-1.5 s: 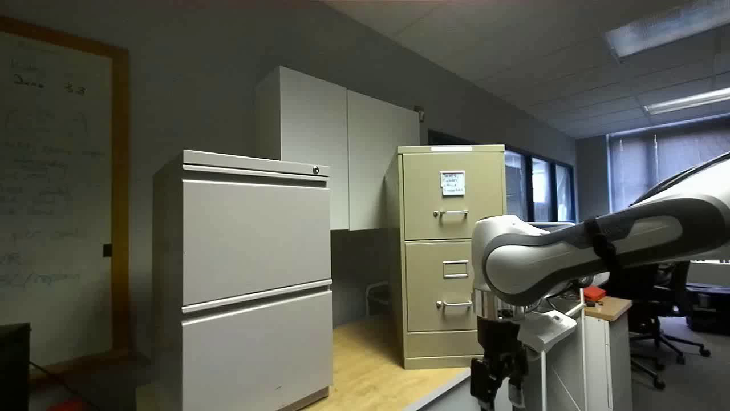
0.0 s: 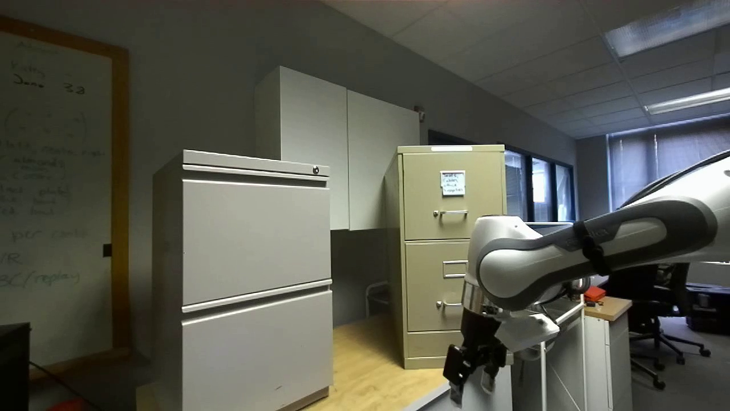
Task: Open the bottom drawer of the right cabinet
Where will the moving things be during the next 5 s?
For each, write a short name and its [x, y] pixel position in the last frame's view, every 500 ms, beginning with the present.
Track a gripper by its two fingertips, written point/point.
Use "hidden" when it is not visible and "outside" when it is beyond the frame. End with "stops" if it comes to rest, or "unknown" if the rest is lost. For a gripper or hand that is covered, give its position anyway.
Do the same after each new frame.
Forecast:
gripper: [485, 387]/[456, 398] [439, 350]/[408, 348] [437, 323]/[408, 315] [447, 306]/[422, 292] [462, 308]/[439, 292] [476, 310]/[454, 292] [482, 324]/[459, 308] [472, 317]/[460, 309] [466, 313]/[460, 310] [464, 312]/[461, 310] [470, 319]/[468, 318]

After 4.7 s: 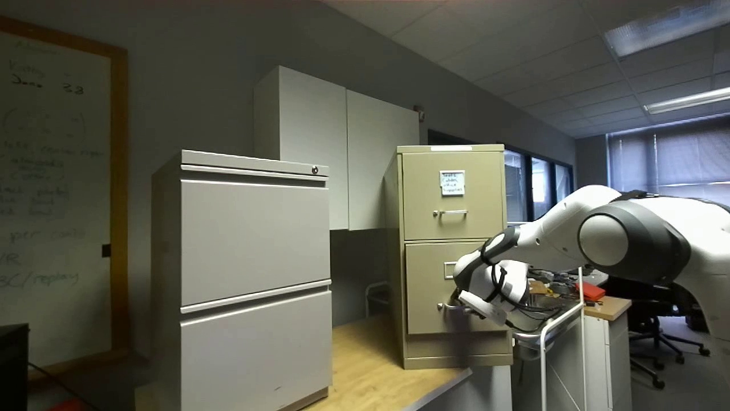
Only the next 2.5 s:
beige filing cabinet drawer: [459, 288] [465, 294] [478, 306] [493, 319] stops
gripper: [465, 313]/[462, 311] [473, 323]/[471, 322] [489, 341]/[487, 340] [514, 366]/[511, 365] [530, 373]/[513, 366] [546, 371]/[511, 359]

